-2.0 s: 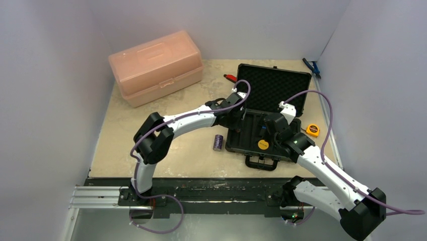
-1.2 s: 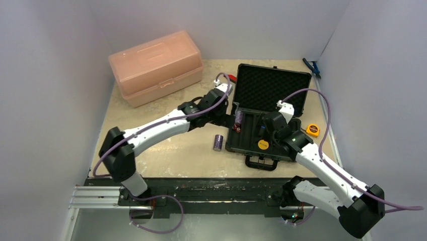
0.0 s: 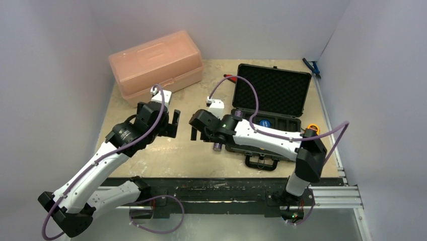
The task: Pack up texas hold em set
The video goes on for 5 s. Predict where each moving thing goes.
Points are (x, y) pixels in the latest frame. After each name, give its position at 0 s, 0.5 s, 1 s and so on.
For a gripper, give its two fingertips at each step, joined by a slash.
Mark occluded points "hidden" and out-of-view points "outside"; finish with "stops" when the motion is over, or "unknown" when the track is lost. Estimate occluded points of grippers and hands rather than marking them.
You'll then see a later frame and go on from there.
purple poker chip stack: (218, 142) (218, 142) (218, 142) (218, 142) (218, 142) (218, 142) (216, 142) (215, 141) (214, 136) (226, 132) (234, 133)
robot's left gripper: (151, 121)/(173, 126) (140, 118)/(163, 121) stops
robot's right gripper: (195, 134)/(215, 135) (189, 134)/(209, 136) (192, 134)/(211, 137) (204, 134)/(220, 138) (209, 139)/(223, 142) (213, 142)/(222, 144) (213, 141)/(220, 143) (211, 140)/(218, 141) (210, 134)/(217, 135) (218, 128)/(226, 129) (231, 132)/(239, 133)

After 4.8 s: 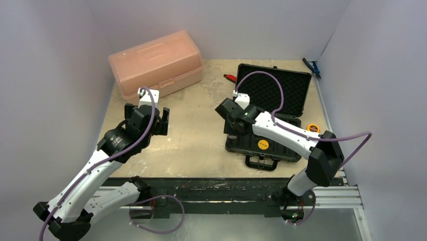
robot's right gripper: (229, 130)/(236, 131) (233, 136)/(241, 136) (232, 138)/(239, 138) (233, 136)/(240, 137) (233, 133)/(241, 134) (234, 130)/(241, 132) (231, 127)/(246, 130) (236, 117)/(254, 120) (262, 115)/(278, 121) (274, 118)/(284, 123) (275, 122)/(279, 124)

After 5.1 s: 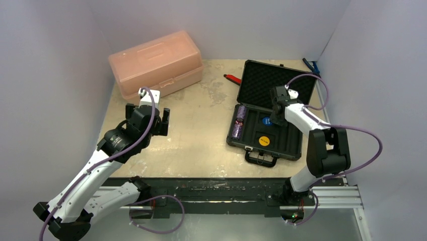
black poker case: (271, 112) (256, 111) (244, 109) stops
purple poker chip stack: (237, 132) (221, 130) (208, 128) stops
robot's left gripper: (140, 119)/(163, 122) (140, 119)/(163, 122) (140, 119)/(163, 122) (143, 119)/(165, 122) (149, 119)/(170, 123) (153, 118)/(174, 123) (156, 118)/(176, 124) (158, 118)/(177, 124) stops
robot's right gripper: (274, 123)/(278, 124) (260, 123)/(263, 124) (244, 120)/(252, 121) (239, 96)/(257, 100) (253, 62)/(271, 70) (271, 43)/(284, 51) (285, 40)/(291, 44) (283, 62)/(285, 64) (269, 76)/(270, 77) (266, 76)/(267, 77) (262, 77)/(263, 77)

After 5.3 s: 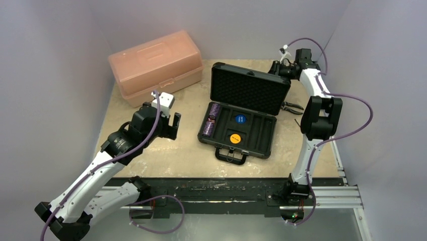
black poker case: (244, 111) (242, 117) (239, 125) (238, 128) (238, 128) (238, 128) (238, 128) (238, 128) (240, 126) (242, 123) (245, 120)
robot's left gripper: (160, 118)/(178, 125) (159, 118)/(176, 125) (157, 119)/(175, 125) (158, 119)/(176, 126) (165, 123)/(182, 130) (174, 142)/(189, 145) (188, 147)/(196, 148) (198, 141)/(205, 142) (200, 140)/(207, 141) (201, 128)/(208, 129) (205, 115)/(212, 116)
robot's right gripper: (259, 82)/(261, 82) (251, 89)/(253, 89) (247, 95)/(249, 95) (244, 99)/(247, 99) (247, 96)/(262, 100) (252, 99)/(266, 104) (256, 112)/(268, 116) (255, 113)/(264, 116) (251, 113)/(259, 115) (247, 115)/(254, 117) (241, 121)/(247, 123)

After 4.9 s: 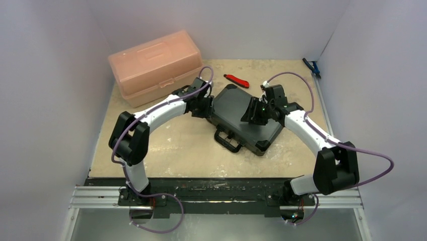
robot's left gripper: (205, 117)/(211, 117) (209, 108)/(215, 109) (197, 112)/(207, 113) (188, 125)/(198, 125) (187, 135)/(196, 136) (191, 136)/(199, 137) (194, 138)/(201, 138) (196, 139)/(204, 140) (202, 140)/(209, 141) (211, 142)/(215, 143) (213, 143)/(217, 144)
robot's right gripper: (241, 120)/(248, 122) (242, 122)/(249, 124) (244, 114)/(257, 116) (241, 113)/(247, 114) (237, 128)/(238, 128) (239, 137)/(239, 137) (239, 138)/(239, 138) (237, 117)/(237, 117) (241, 123)/(241, 123) stops

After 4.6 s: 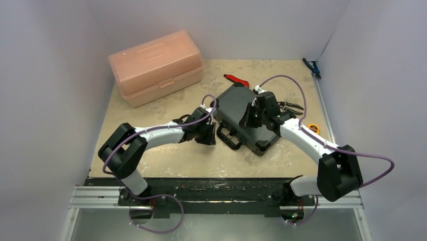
robot's left gripper: (211, 143)/(215, 143) (214, 143)/(217, 143) (218, 141)/(221, 142) (221, 139)/(224, 140) (222, 139)/(226, 140) (227, 136)/(230, 137) (232, 132)/(235, 133) (232, 132)/(234, 133) (230, 136)/(230, 136) stops

